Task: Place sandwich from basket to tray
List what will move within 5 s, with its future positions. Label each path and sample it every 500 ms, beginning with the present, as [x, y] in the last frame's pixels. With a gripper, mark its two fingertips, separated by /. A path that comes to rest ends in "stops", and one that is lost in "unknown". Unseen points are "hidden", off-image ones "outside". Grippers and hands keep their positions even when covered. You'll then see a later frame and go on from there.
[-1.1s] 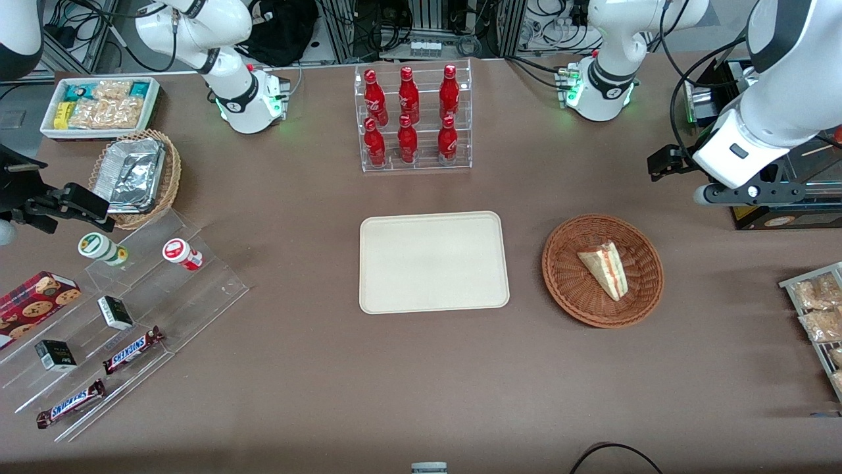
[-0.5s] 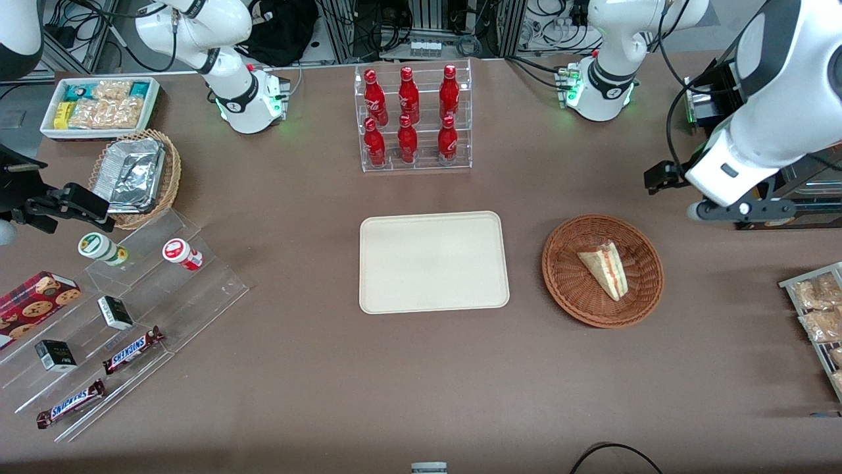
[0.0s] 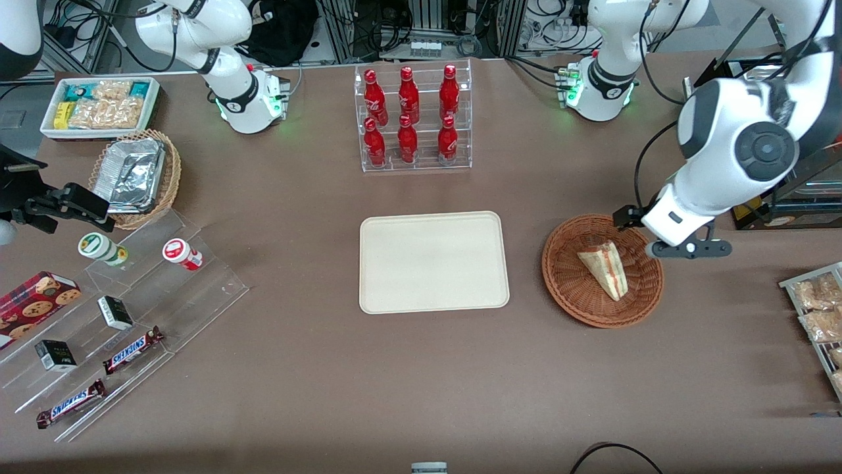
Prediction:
triangular sandwich: [605, 269] [605, 269] [606, 270] [607, 271] [609, 271] [580, 266] [522, 266] [459, 265] [438, 265] [430, 266] [428, 263]
gripper: [622, 227]/[666, 226] [604, 245]/[642, 240] [594, 260]/[624, 242] [591, 264]/[618, 244] [598, 261]/[607, 254] [586, 242]/[592, 240] [511, 242]/[517, 241] [448, 242]/[454, 241] [425, 245]/[430, 244] [419, 250]/[434, 247] [416, 240]/[454, 234]

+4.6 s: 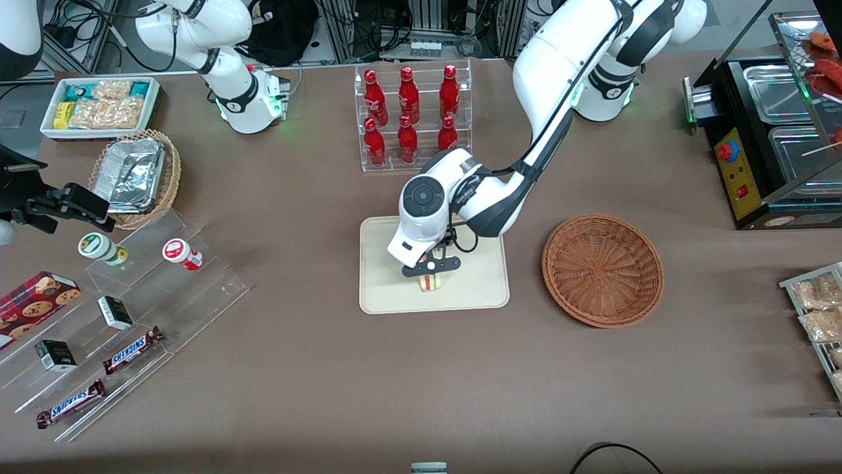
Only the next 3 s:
gripper: [415, 251]/[436, 247] [422, 237]/[461, 230] [480, 248]/[521, 237] [549, 251]/[593, 243] [619, 232]/[663, 221] [660, 193]/[709, 189] [694, 166]/[747, 165]

